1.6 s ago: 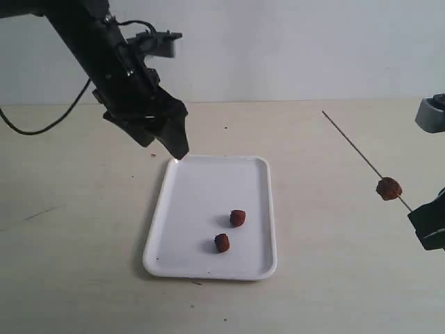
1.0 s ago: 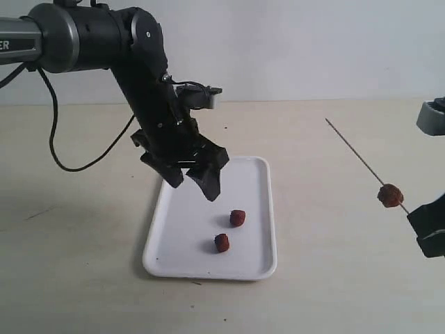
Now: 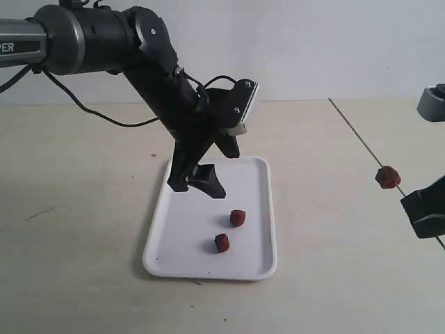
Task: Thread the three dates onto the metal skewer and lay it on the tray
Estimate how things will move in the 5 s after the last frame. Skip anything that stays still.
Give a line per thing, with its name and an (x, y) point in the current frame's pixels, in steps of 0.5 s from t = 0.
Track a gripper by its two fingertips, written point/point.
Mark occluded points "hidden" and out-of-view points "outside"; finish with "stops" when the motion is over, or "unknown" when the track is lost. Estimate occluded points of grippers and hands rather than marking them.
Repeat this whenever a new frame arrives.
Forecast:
thin metal skewer: (395, 184) (395, 185) (395, 185) (395, 185) (395, 185) (394, 185) (394, 185) (394, 185) (393, 184) (378, 210) (363, 235)
dark red date: (388, 177) (388, 178) (387, 178) (387, 178) (387, 178) (387, 178) (387, 178) (386, 178) (385, 177) (368, 202) (351, 227)
dark red date: (237, 218) (237, 218) (237, 218) (237, 218) (237, 218) (237, 218) (238, 216) (239, 214) (239, 207) (231, 189) (223, 172)
robot's left gripper: (238, 159)/(223, 199) (252, 187)/(237, 226) (251, 188)/(237, 226) (249, 190)/(235, 226) (247, 197)/(233, 232) (248, 197)/(235, 232) (246, 204)/(237, 227) (244, 209)/(237, 226) (243, 205)/(237, 219) (247, 159)/(238, 173) (238, 153)/(224, 167)
robot's right gripper: (414, 232)/(416, 231) (414, 232)/(415, 231) (414, 232)/(416, 232) (414, 232)/(416, 232) (414, 232)/(416, 232) (413, 232)/(414, 232) (413, 232)/(414, 232) (413, 232)/(414, 232) (412, 232)/(413, 231) (415, 256)/(417, 256) (397, 290)/(398, 289)

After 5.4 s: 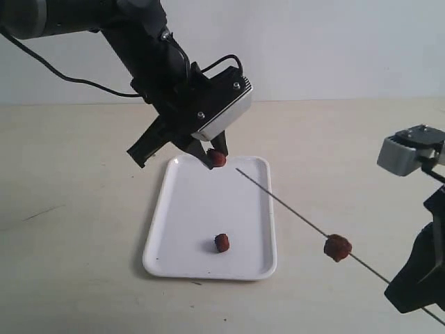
thin metal skewer: (351, 255) (346, 253) (342, 236) (344, 244) (343, 245) (343, 245) (340, 251) (339, 250) (339, 247) (339, 245) (337, 238)
dark red date: (337, 248) (333, 246) (329, 230) (331, 238) (330, 238) (329, 238) (326, 245) (326, 243) (326, 240) (326, 239) (323, 232)
robot's right gripper: (389, 303)/(390, 302) (383, 299)/(384, 298) (374, 280)/(375, 279) (380, 291)/(381, 290) (378, 287)/(379, 286) (379, 290)/(380, 290) (375, 297)/(376, 296) (372, 283)/(373, 282) (377, 291)/(378, 290) (377, 290)/(378, 289) (372, 281)/(373, 281)

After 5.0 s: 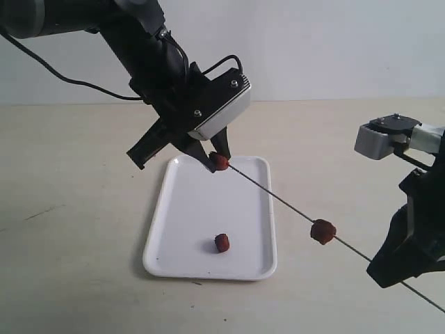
thin metal skewer: (337, 238) (336, 237) (326, 236) (308, 219) (288, 200) (288, 192) (289, 184) (307, 172) (369, 146) (396, 132) (396, 129)
dark red date: (323, 232) (323, 231) (313, 229) (294, 212) (274, 193) (276, 186) (279, 179) (299, 167) (364, 143) (389, 127) (389, 125)
dark red date: (219, 161) (219, 161) (220, 160) (223, 160) (227, 161) (242, 162) (256, 162) (285, 155) (351, 130) (375, 112) (375, 109)
robot's left gripper: (228, 157)/(213, 171) (228, 157)/(213, 171) (230, 157)/(214, 171) (230, 156)/(215, 170) (237, 157)/(222, 172) (252, 150)/(238, 165) (279, 122)/(251, 168) (271, 77)/(248, 131) (180, 33)/(196, 70) (208, 165)/(217, 197) (207, 216)/(220, 244)
robot's right gripper: (372, 281)/(373, 281) (371, 281)/(372, 280) (359, 279)/(360, 278) (341, 263)/(341, 262) (313, 234)/(314, 234) (287, 200)/(288, 200) (289, 201)/(290, 201) (305, 199)/(306, 199) (386, 170)/(388, 170) (403, 159)/(404, 159) (402, 155)/(404, 155)

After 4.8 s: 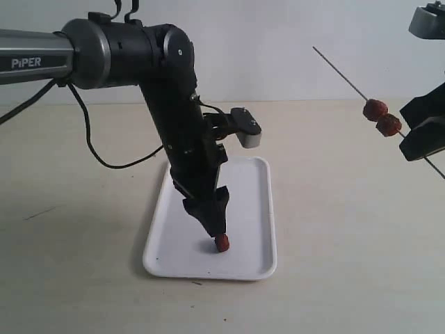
thin metal skewer: (396, 129) (396, 128) (396, 128) (396, 129) (396, 128) (396, 128) (396, 126) (396, 123) stops
dark red date: (389, 125) (389, 124) (389, 124) (389, 124) (389, 124) (389, 123) (389, 121) (389, 118) (389, 116) stops
dark red date: (375, 110) (375, 109) (375, 109) (375, 109) (375, 109) (375, 109) (375, 106) (375, 104) (375, 101) stops
robot's left gripper: (211, 204)/(220, 235) (202, 219)/(215, 248) (214, 226)/(232, 252) (246, 188)/(265, 213) (255, 189)/(274, 217) (226, 226)/(230, 269) (221, 241)/(225, 283) (232, 219)/(238, 260) (222, 207)/(229, 247) (219, 222)/(225, 261) (220, 234)/(224, 260)
robot's right gripper: (402, 156)/(404, 156) (402, 154)/(404, 154) (402, 154)/(404, 154) (402, 155)/(404, 155) (403, 155)/(404, 155) (403, 155)/(404, 155) (402, 152)/(403, 152) (402, 149)/(403, 149) (401, 146)/(402, 146) stops

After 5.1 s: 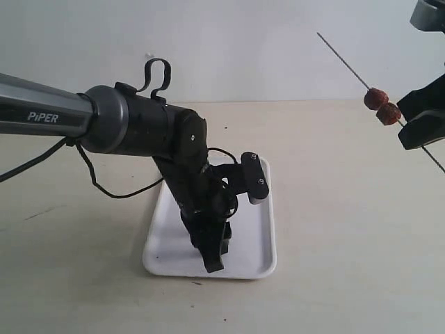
thin metal skewer: (396, 120) (396, 119) (396, 117) (396, 116) (396, 116) (396, 123) (392, 179) (371, 221) (357, 239) (352, 244) (354, 252)
dark red date: (389, 114) (389, 114) (389, 111) (389, 111) (389, 111) (389, 117) (384, 173) (361, 215) (347, 232) (342, 237) (343, 245)
dark red date: (375, 99) (376, 98) (376, 96) (376, 96) (376, 96) (376, 103) (371, 158) (346, 199) (331, 215) (325, 220) (325, 228)
robot's left gripper: (220, 237)/(224, 257) (220, 237)/(224, 257) (220, 238)/(224, 257) (220, 238)/(224, 256) (220, 238)/(224, 256) (220, 237)/(223, 255) (225, 206)/(218, 225) (230, 146)/(223, 164) (237, 135)/(229, 154) (243, 140)/(236, 158) (249, 161)/(239, 180)
robot's right gripper: (401, 144)/(402, 144) (401, 143)/(402, 143) (400, 142)/(402, 141) (400, 141)/(402, 141) (400, 141)/(402, 141) (401, 144)/(402, 144) (405, 204)/(406, 204) (386, 266)/(388, 266) (367, 268)/(368, 268) (360, 272)/(361, 272) (363, 282)/(364, 282)

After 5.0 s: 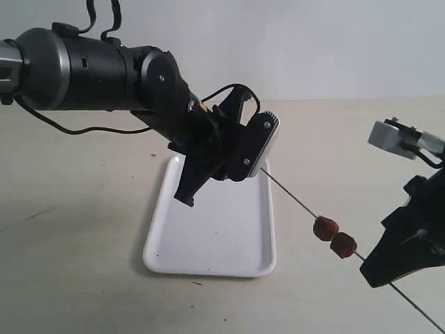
thin metal skewer: (354, 252) (353, 252) (353, 252) (347, 256) (341, 253) (335, 251) (334, 251) (337, 253) (344, 253) (343, 253) (339, 249)
dark red date: (343, 245) (343, 245) (342, 246) (337, 249) (330, 245) (325, 244) (324, 244) (327, 246) (334, 246) (333, 246) (329, 241)
dark red date: (325, 228) (325, 229) (324, 229) (319, 232) (314, 229) (309, 228) (307, 228) (311, 230) (316, 230) (316, 230) (312, 225)
robot's left gripper: (249, 161)/(239, 180) (244, 159)/(235, 178) (242, 155)/(233, 174) (244, 150)/(234, 169) (244, 150)/(234, 168) (247, 150)/(237, 169) stops
robot's right gripper: (363, 282)/(364, 282) (364, 284)/(365, 283) (363, 283)/(364, 283) (356, 285)/(357, 285) (348, 282)/(349, 282) (341, 281)/(342, 281) (341, 281)/(342, 282) (345, 284)/(346, 284) (352, 284)/(353, 284) (351, 283)/(352, 283) (346, 280)/(347, 280)

